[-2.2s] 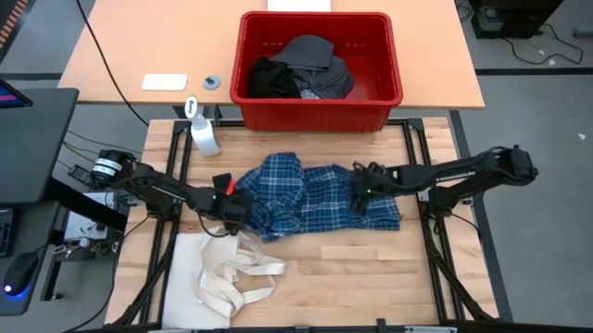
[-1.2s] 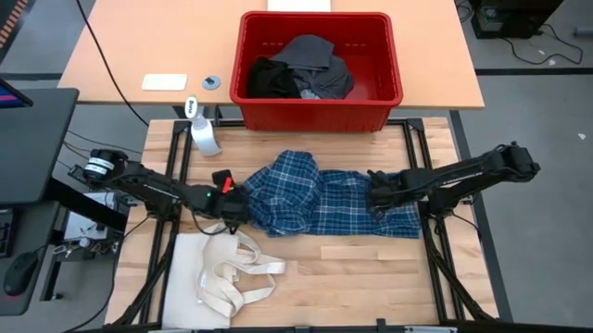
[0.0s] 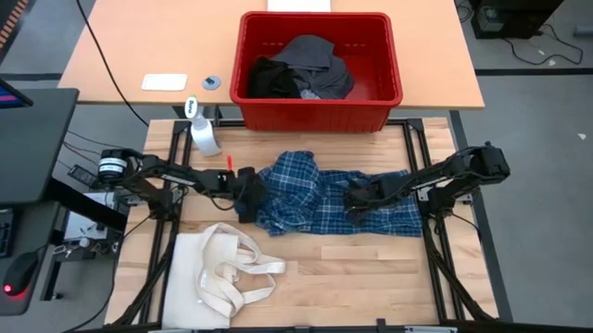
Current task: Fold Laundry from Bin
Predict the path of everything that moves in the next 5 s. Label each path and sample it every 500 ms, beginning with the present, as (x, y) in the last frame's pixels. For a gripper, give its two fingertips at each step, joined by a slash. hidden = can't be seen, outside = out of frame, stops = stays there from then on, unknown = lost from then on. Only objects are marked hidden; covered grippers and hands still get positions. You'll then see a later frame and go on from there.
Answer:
robot's left gripper: (259, 192)/(259, 207) (240, 186)/(241, 198) (255, 185)/(256, 198) (262, 175)/(265, 187) (247, 173)/(249, 184) (261, 183)/(261, 195) (276, 204)/(275, 222) (289, 210)/(282, 229) (289, 201)/(285, 211) (284, 192)/(284, 193) (282, 184)/(282, 185)
robot's right gripper: (356, 208)/(362, 199) (374, 204)/(381, 195) (348, 201)/(352, 190) (341, 197)/(346, 186) (362, 196)/(368, 186) (355, 188)/(362, 178) (349, 192)/(355, 182) (346, 193)/(352, 183) (344, 196)/(350, 185) (331, 199)/(335, 187) (306, 192)/(310, 176)

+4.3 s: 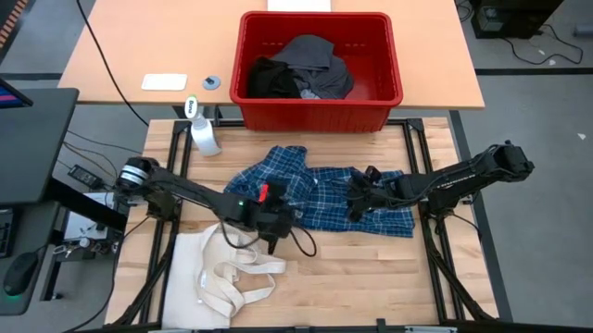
blue plaid shorts: (316, 193) (316, 193) (316, 193) (316, 193) (316, 193) (316, 193) (317, 193) (320, 191) (327, 182) (331, 184) (333, 186)
robot's left gripper: (287, 202)/(286, 203) (282, 184)/(282, 185) (281, 182)/(282, 182) (282, 179)/(282, 180) (283, 180)/(283, 180) (284, 181)/(284, 182) (283, 183)/(283, 183) (283, 191)/(283, 192) (294, 187)/(294, 188) (297, 196)/(297, 196) (320, 205)/(320, 206)
robot's right gripper: (341, 198)/(347, 187) (315, 196)/(318, 182) (303, 193)/(313, 176) (295, 198)/(305, 184) (287, 196)/(297, 181) (288, 187)/(297, 173) (295, 179)/(299, 172) (310, 148)/(310, 146) (327, 125)/(328, 124) (333, 134)/(333, 132) (349, 137)/(349, 135)

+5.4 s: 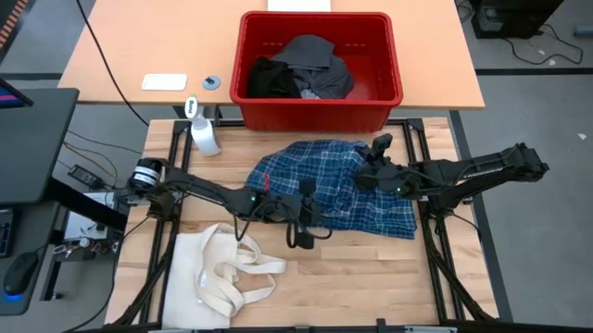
blue plaid shorts: (332, 189) (332, 189) (337, 189) (341, 190) (341, 190) (340, 191) (338, 192) (333, 192) (318, 192) (313, 191) (313, 191)
robot's left gripper: (333, 217)/(333, 218) (344, 225)/(344, 226) (351, 224)/(351, 225) (353, 218)/(353, 219) (353, 220)/(351, 230) (346, 214)/(343, 230) (306, 193)/(304, 206) (286, 181)/(285, 193) (264, 188)/(264, 200) (254, 177)/(256, 189) (265, 188)/(265, 200)
robot's right gripper: (356, 148)/(356, 146) (364, 156)/(364, 154) (377, 152)/(377, 150) (380, 160)/(381, 158) (382, 163)/(385, 156) (384, 167)/(386, 158) (393, 176)/(394, 159) (401, 176)/(400, 160) (402, 178)/(401, 162) (397, 175)/(397, 160) (355, 207)/(357, 190)

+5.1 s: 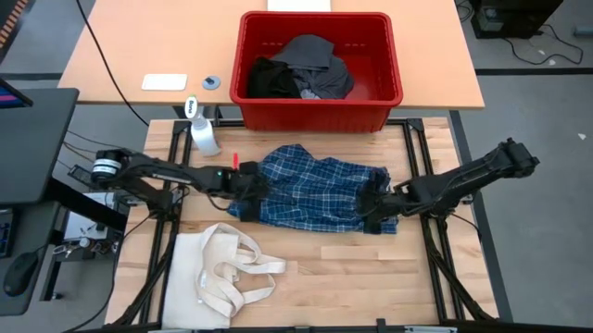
blue plaid shorts: (313, 191) (314, 192) (315, 195) (315, 195) (316, 195) (317, 197) (319, 199) (321, 202) stops
robot's right gripper: (354, 212)/(355, 195) (350, 229)/(350, 214) (344, 243)/(345, 227) (339, 243)/(340, 227) (343, 235)/(344, 230) (343, 235)/(343, 234) (349, 239)/(350, 234) (354, 239)/(354, 234) (355, 242)/(355, 237) (363, 240)/(363, 233) (371, 241)/(371, 229)

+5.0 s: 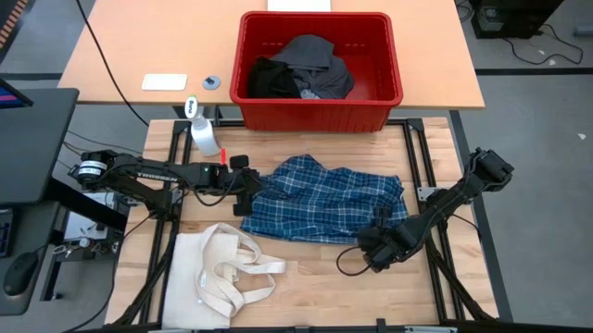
blue plaid shorts: (324, 202) (325, 202) (319, 197) (309, 192) (309, 192) (309, 192) (310, 192) (311, 191) (314, 191) (318, 191) (322, 191)
robot's left gripper: (255, 179)/(256, 192) (274, 182)/(274, 194) (265, 175)/(266, 186) (258, 170)/(259, 182) (258, 174)/(259, 186) (259, 176)/(259, 188) (259, 176)/(259, 188) (259, 176)/(259, 188) (259, 176)/(260, 188) (265, 176)/(266, 189) (255, 188)/(254, 200)
robot's right gripper: (371, 241)/(371, 229) (379, 236)/(382, 224) (382, 234)/(384, 222) (366, 225)/(368, 213) (365, 227)/(366, 210) (365, 224)/(365, 212) (366, 221)/(366, 215) (366, 219)/(366, 217) (371, 211)/(371, 210) (375, 193)/(375, 193) (388, 199)/(388, 198)

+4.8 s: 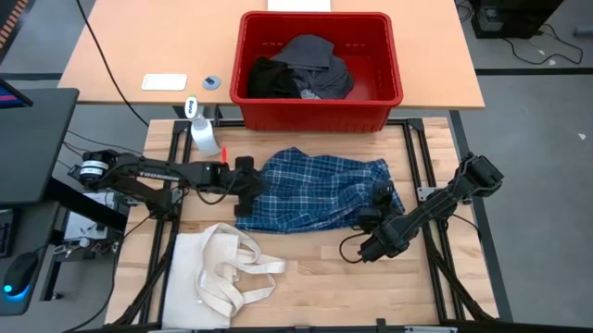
blue plaid shorts: (319, 191) (326, 191) (334, 192) (326, 192) (320, 191) (320, 191) (318, 191) (316, 191) (316, 190) (315, 191) (313, 195)
robot's left gripper: (259, 182)/(258, 195) (263, 189)/(263, 201) (274, 200)/(273, 211) (256, 194)/(254, 206) (256, 184)/(256, 197) (267, 196)/(267, 209) (265, 201)/(264, 213) (267, 197)/(266, 210) (284, 208)/(282, 220) (283, 218)/(280, 229) (285, 207)/(282, 219)
robot's right gripper: (377, 194)/(377, 193) (403, 202)/(403, 201) (404, 208)/(404, 205) (407, 218)/(407, 209) (377, 188)/(379, 182) (370, 186)/(372, 181) (369, 191)/(371, 187) (358, 169)/(361, 166) (346, 168)/(349, 165) (344, 146)/(347, 143) (340, 182)/(343, 178)

